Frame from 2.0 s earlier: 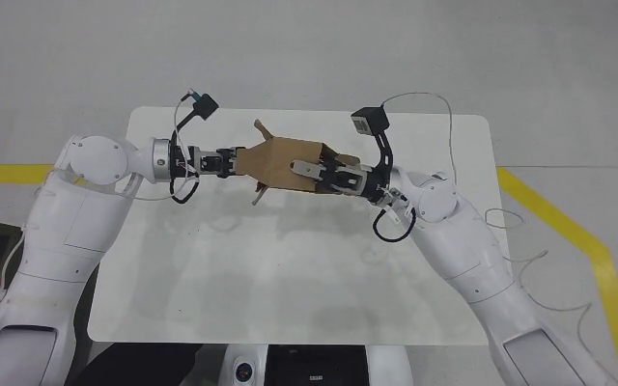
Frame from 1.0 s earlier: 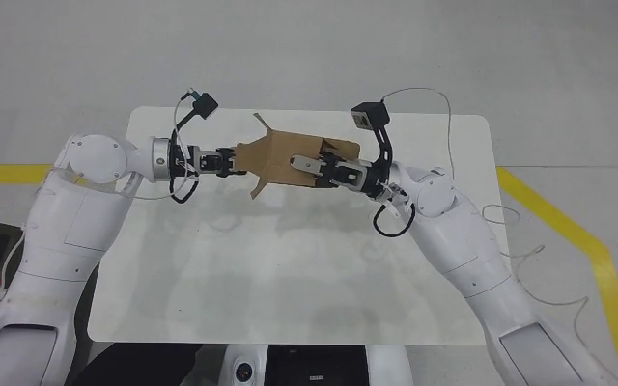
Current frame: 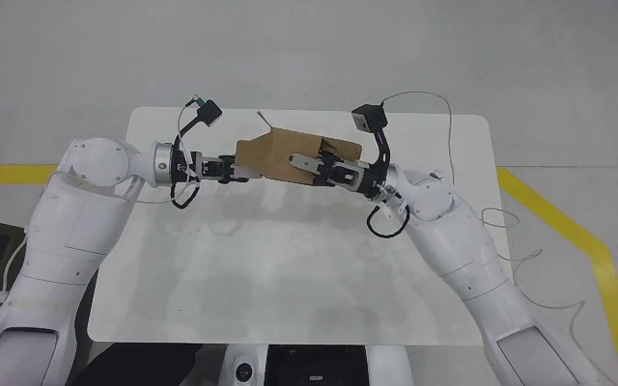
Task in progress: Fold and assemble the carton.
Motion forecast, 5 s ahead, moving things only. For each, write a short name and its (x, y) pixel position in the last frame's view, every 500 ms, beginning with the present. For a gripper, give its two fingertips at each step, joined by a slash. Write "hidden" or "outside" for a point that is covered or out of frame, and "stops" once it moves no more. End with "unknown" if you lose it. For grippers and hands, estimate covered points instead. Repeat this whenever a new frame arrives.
brown cardboard carton: (295, 157) (290, 166) (291, 174) (278, 188) (281, 176) (278, 179) (288, 173) (297, 167) (296, 165) (292, 166) (287, 167)
robot's left gripper: (251, 168)/(261, 173) (253, 172)/(263, 179) (238, 154)/(246, 152) (234, 149)/(241, 143) (239, 158)/(246, 157) (244, 164)/(252, 166) (244, 164)/(252, 165) (236, 152)/(235, 146) (237, 148)/(252, 150) (233, 149)/(247, 147) (242, 152)/(251, 159)
robot's right gripper: (290, 158)/(290, 158) (284, 167)/(284, 167) (285, 175)/(285, 175) (274, 190)/(274, 190) (277, 177)/(277, 176) (273, 180)/(273, 180) (276, 176)/(276, 176) (294, 166)/(294, 166) (288, 166)/(288, 165) (284, 166)/(284, 166) (278, 167)/(278, 167)

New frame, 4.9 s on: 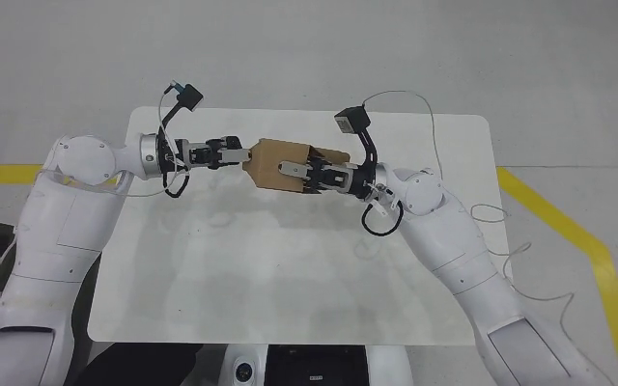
brown cardboard carton: (288, 166) (286, 169) (283, 171) (286, 173) (294, 184) (300, 202) (305, 195) stops
robot's left gripper: (241, 150)/(249, 156) (247, 158)/(253, 165) (252, 164)/(257, 173) (253, 165)/(259, 175) (235, 146)/(249, 160) (242, 144)/(263, 189) (246, 151)/(263, 205) (262, 160)/(277, 217) (269, 165)/(288, 220) (273, 163)/(293, 216) (274, 163)/(294, 216)
robot's right gripper: (279, 166)/(279, 166) (274, 171)/(274, 171) (272, 173)/(272, 173) (272, 174)/(272, 174) (285, 180)/(285, 181) (286, 200)/(286, 200) (292, 185)/(299, 193) (316, 178)/(322, 185) (315, 185)/(327, 178) (320, 184)/(320, 184) (336, 202)/(336, 202)

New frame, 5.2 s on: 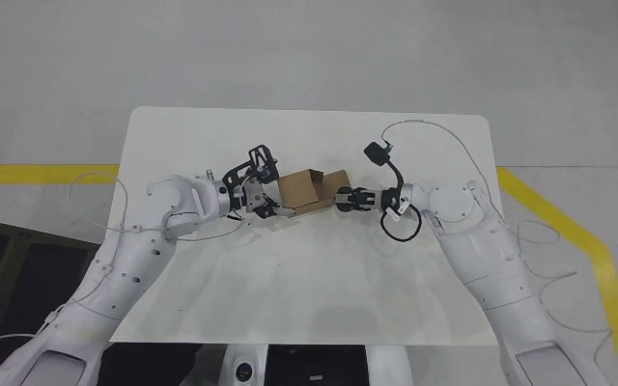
brown cardboard carton: (308, 192) (298, 195) (297, 196) (295, 197) (293, 198) (292, 200) (292, 200) (292, 198) (292, 197) (292, 201) (291, 203)
robot's right gripper: (334, 199)/(334, 199) (315, 202)/(315, 202) (319, 205)/(319, 205) (312, 220)/(312, 220) (304, 211)/(304, 211) (293, 211)/(293, 211) (292, 204)/(292, 204) (316, 195)/(316, 195) (306, 194)/(307, 194) (296, 202)/(296, 202) (289, 202)/(290, 202)

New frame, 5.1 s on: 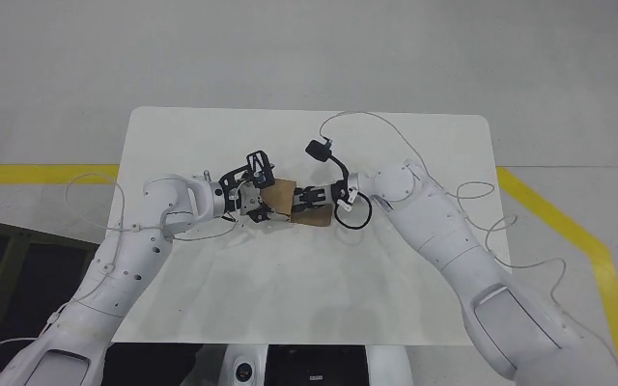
robot's right gripper: (287, 202)/(287, 202) (295, 194)/(296, 194) (322, 197)/(325, 197) (331, 207)/(339, 208) (317, 209)/(328, 211) (306, 197)/(314, 198) (302, 190)/(308, 193) (304, 196)/(309, 198) (296, 201)/(300, 202) stops

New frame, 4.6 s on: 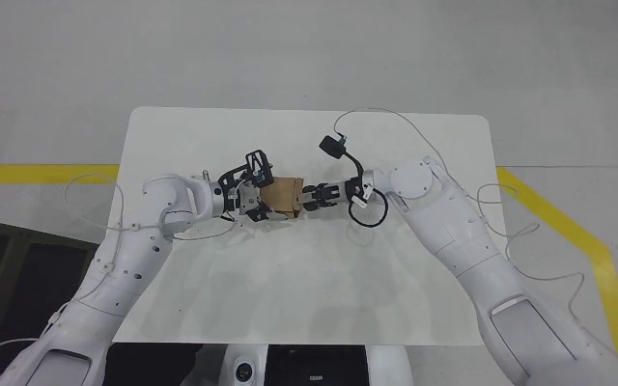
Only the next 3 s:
robot's left gripper: (269, 167)/(286, 220) (269, 168)/(286, 221) (269, 168)/(286, 221) (269, 168)/(286, 221) (257, 155)/(277, 208) (224, 116)/(255, 162) (192, 76)/(234, 118)
robot's right gripper: (298, 199)/(301, 200) (300, 201)/(303, 201) (292, 201)/(294, 201) (288, 197)/(293, 197) (299, 185)/(304, 182) (335, 174)/(350, 141) (379, 140)/(412, 91)

